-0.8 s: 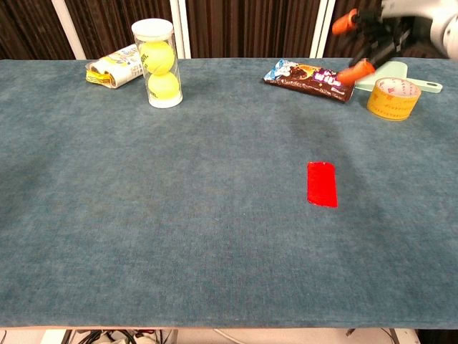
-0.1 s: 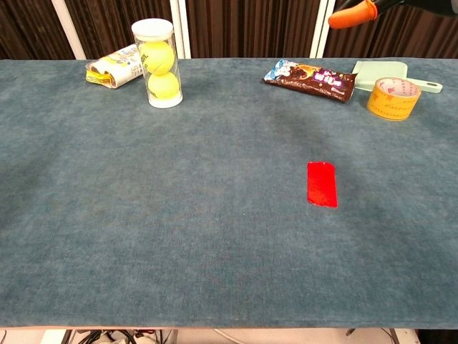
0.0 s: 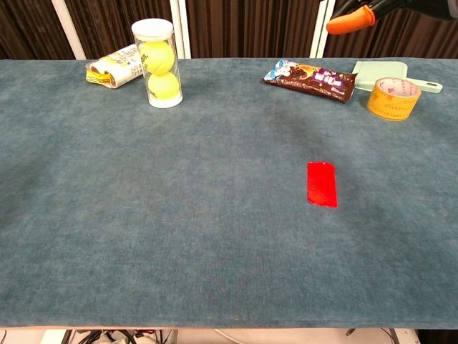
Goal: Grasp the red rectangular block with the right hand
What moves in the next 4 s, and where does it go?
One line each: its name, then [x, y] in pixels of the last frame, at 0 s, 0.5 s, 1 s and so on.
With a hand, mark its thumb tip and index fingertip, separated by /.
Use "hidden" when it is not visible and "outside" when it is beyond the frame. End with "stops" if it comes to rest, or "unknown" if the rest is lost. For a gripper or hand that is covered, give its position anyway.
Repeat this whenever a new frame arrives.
robot hand with orange fingertips: [328, 28]/[323, 0] [331, 63]/[323, 16] [324, 153]/[317, 129] [325, 159]/[320, 143] [326, 165]/[323, 155] [327, 169]/[326, 161] [325, 170]/[326, 163] [322, 168]/[324, 162] [320, 166]/[321, 161]

